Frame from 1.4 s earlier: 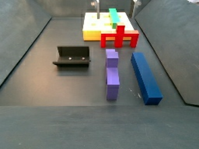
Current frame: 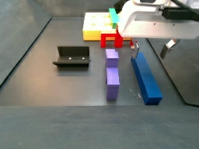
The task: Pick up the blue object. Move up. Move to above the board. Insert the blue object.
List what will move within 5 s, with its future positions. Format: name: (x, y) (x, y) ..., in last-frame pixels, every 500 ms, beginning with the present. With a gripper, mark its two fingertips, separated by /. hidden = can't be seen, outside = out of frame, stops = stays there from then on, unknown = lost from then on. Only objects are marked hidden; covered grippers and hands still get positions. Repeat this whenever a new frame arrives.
long blue block: (146, 78) (146, 78) (146, 78) (146, 78) (147, 78) (149, 78) (150, 78) (151, 77) (158, 66) (178, 22) (194, 1)
gripper: (134, 56)/(161, 56) (134, 63)/(160, 63) (133, 68)/(158, 68) (133, 71)/(157, 71) (137, 72)/(152, 71) (140, 70)/(151, 70) (142, 72)/(153, 72) (143, 71)/(154, 70) (147, 59)/(159, 59) (164, 15)/(180, 15) outside

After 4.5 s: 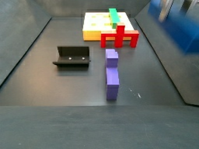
long blue block: (178, 22) (194, 1) hidden hidden hidden hidden (99, 3) (100, 8) (100, 14) (100, 18) (100, 18)
gripper: (164, 15)/(180, 15) outside outside outside outside outside outside (94, 4)/(102, 4) (96, 12)/(103, 12) (95, 14)/(102, 14) (96, 15)/(103, 16)

